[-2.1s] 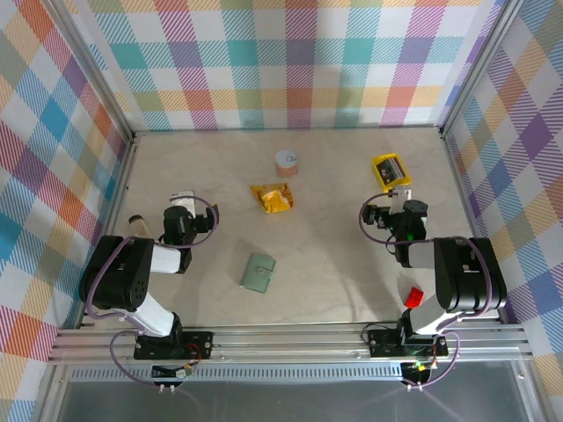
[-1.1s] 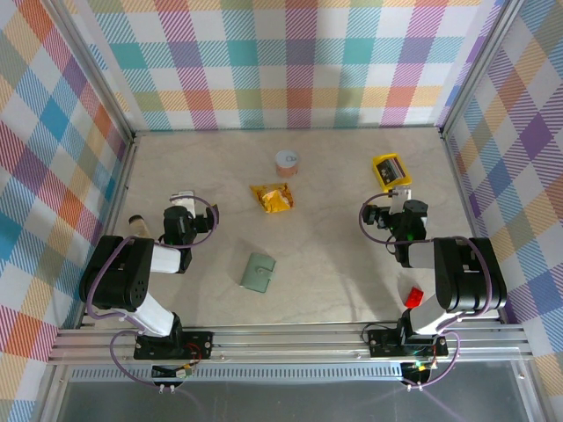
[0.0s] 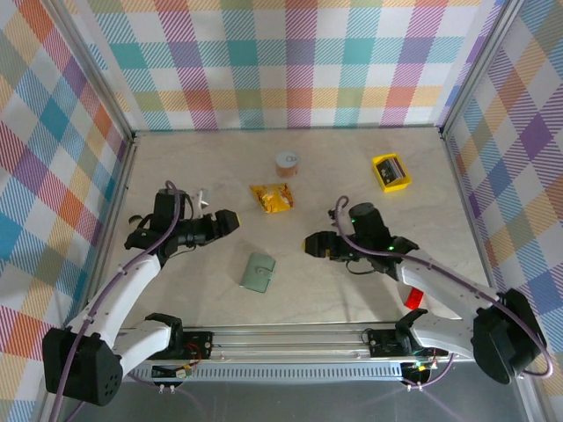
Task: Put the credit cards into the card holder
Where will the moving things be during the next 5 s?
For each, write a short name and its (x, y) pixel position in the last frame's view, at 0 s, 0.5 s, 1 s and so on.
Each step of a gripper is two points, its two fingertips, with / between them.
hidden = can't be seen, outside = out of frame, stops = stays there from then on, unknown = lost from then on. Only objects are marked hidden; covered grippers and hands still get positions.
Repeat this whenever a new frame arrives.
green card holder: (258, 273) (258, 273) (258, 273) (258, 273) (258, 273) (258, 273) (259, 273) (262, 261) (273, 210) (283, 159) (287, 166)
robot's left gripper: (224, 229)/(240, 223) (236, 262)/(254, 258) (235, 274)/(251, 270) (239, 277)/(254, 273) (244, 277)/(256, 273) (243, 278)/(255, 274) (254, 272)/(259, 269) (256, 263)/(256, 263) (260, 176)/(260, 176) (275, 167)/(275, 167) (279, 173)/(279, 173)
robot's right gripper: (304, 246)/(316, 247) (281, 268)/(289, 270) (273, 272)/(274, 273) (269, 272)/(269, 272) (269, 274)/(270, 274) (269, 273)/(269, 273) (268, 273)/(269, 273) (279, 260)/(287, 263) (311, 196)/(324, 190) (297, 183)/(309, 177) (294, 169)/(306, 167)

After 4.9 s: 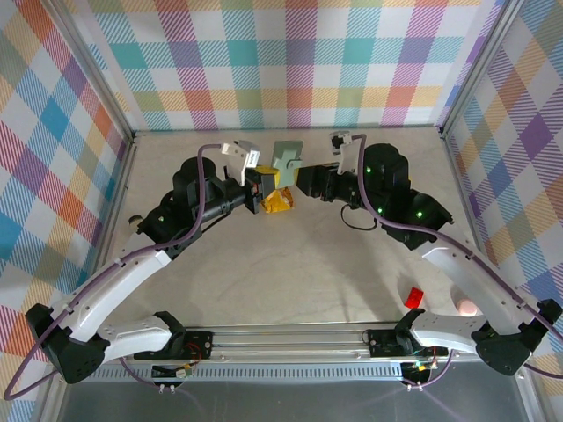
green card holder: (286, 164) (290, 170) (291, 176) (286, 179) (280, 177) (282, 178) (289, 186) (293, 194) (296, 199) (298, 200) (295, 218)
robot's left gripper: (278, 172)/(278, 172) (282, 176)/(282, 176) (284, 184)/(284, 185) (279, 187)/(279, 187) (271, 184)/(271, 184) (273, 186)/(273, 186) (280, 193)/(280, 193) (282, 202)/(282, 202) (284, 205)/(284, 205) (287, 205)/(287, 205) (278, 208)/(288, 217)
robot's right gripper: (295, 172)/(307, 169) (291, 171)/(303, 170) (293, 175)/(301, 175) (297, 177)/(297, 177) (314, 177)/(314, 177) (308, 188)/(319, 185) (303, 189)/(314, 184) (314, 191)/(320, 186) (310, 200)/(312, 194) (311, 199)/(311, 198) (309, 218)/(309, 218)

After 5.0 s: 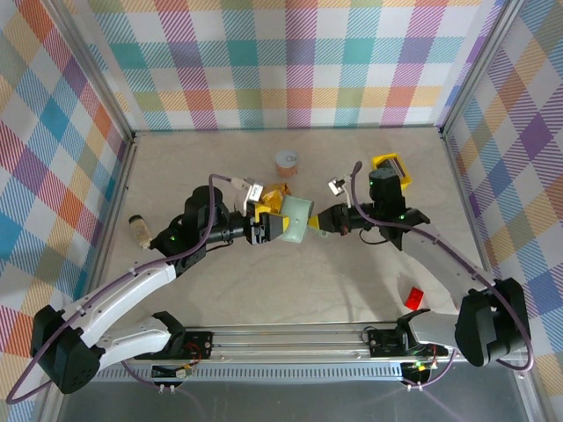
green card holder: (295, 219) (291, 239) (294, 241) stops
robot's left gripper: (276, 211)/(287, 219) (257, 226)/(273, 230) (251, 239)/(268, 242) (249, 244)/(266, 245) (255, 244)/(269, 243) (268, 245)/(274, 244) (278, 244)/(278, 244) (281, 248)/(281, 248) stops
robot's right gripper: (309, 222)/(309, 222) (307, 242)/(307, 242) (308, 241)/(309, 241) (322, 222)/(333, 222) (299, 235)/(308, 237) (305, 239)/(312, 241) (305, 239)/(311, 241) (303, 241)/(310, 243) (303, 242)/(310, 244) (303, 241)/(310, 243) (302, 239)/(307, 240)

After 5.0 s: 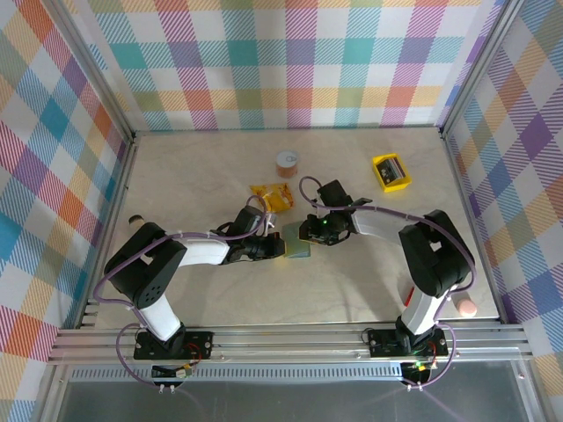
green card holder: (297, 240) (297, 239) (296, 239) (293, 239) (288, 239) (285, 239) (280, 239) (276, 240) stops
robot's left gripper: (285, 249)/(285, 249) (284, 250)/(284, 250) (274, 243)/(274, 243) (255, 248)/(255, 248) (248, 255)/(249, 255) (245, 254)/(246, 254) (244, 255)/(245, 255) (242, 257)/(243, 257) (242, 261)/(243, 261) (246, 257)/(247, 257) (249, 250)/(249, 250)
robot's right gripper: (302, 239)/(307, 239) (294, 239)/(300, 240) (283, 236)/(292, 236) (272, 234)/(282, 235) (265, 232)/(277, 233) (260, 230)/(273, 231) (253, 231)/(265, 233) (250, 238)/(262, 240) (247, 244)/(259, 246) (248, 236)/(259, 238) (245, 236)/(256, 238)

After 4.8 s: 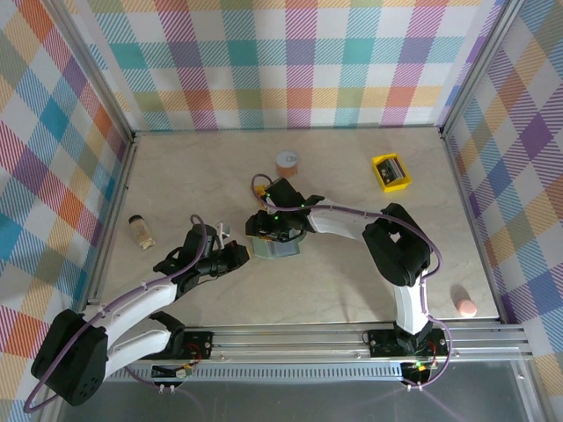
robot's left gripper: (248, 253)/(248, 253) (250, 251)/(250, 251) (252, 253)/(252, 253) (252, 247)/(252, 247) (251, 248)/(251, 248) (252, 248)/(252, 248) (253, 247)/(253, 247) (253, 247)/(253, 247) (249, 244)/(249, 244) (246, 240)/(246, 240) (248, 249)/(248, 249)
robot's right gripper: (249, 234)/(260, 236) (247, 239)/(258, 242) (255, 234)/(266, 236) (279, 230)/(292, 232) (280, 237)/(293, 238) (278, 239)/(291, 239) (272, 241)/(285, 241) (266, 241)/(276, 242) (259, 239)/(268, 240) (258, 237)/(267, 238) (261, 237)/(272, 238)

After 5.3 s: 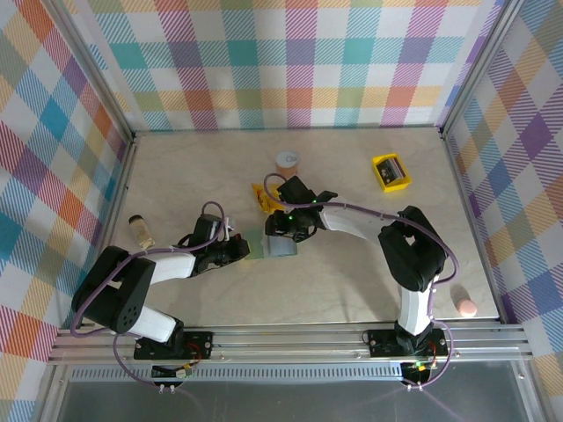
robot's left gripper: (248, 248)/(248, 248) (248, 249)/(248, 249) (248, 248)/(248, 248) (248, 248)/(248, 248) (246, 247)/(246, 247) (239, 242)/(239, 242) (237, 245)/(238, 245) (241, 228)/(253, 224) (244, 219)/(258, 214) stops
robot's right gripper: (271, 233)/(283, 234) (277, 239)/(292, 240) (274, 240)/(288, 240) (273, 241)/(285, 241) (265, 238)/(276, 238) (246, 234)/(258, 235) (257, 232)/(268, 233) (360, 194)/(375, 201) (369, 202)/(385, 207) (380, 178)/(392, 178) (378, 178)/(388, 177)

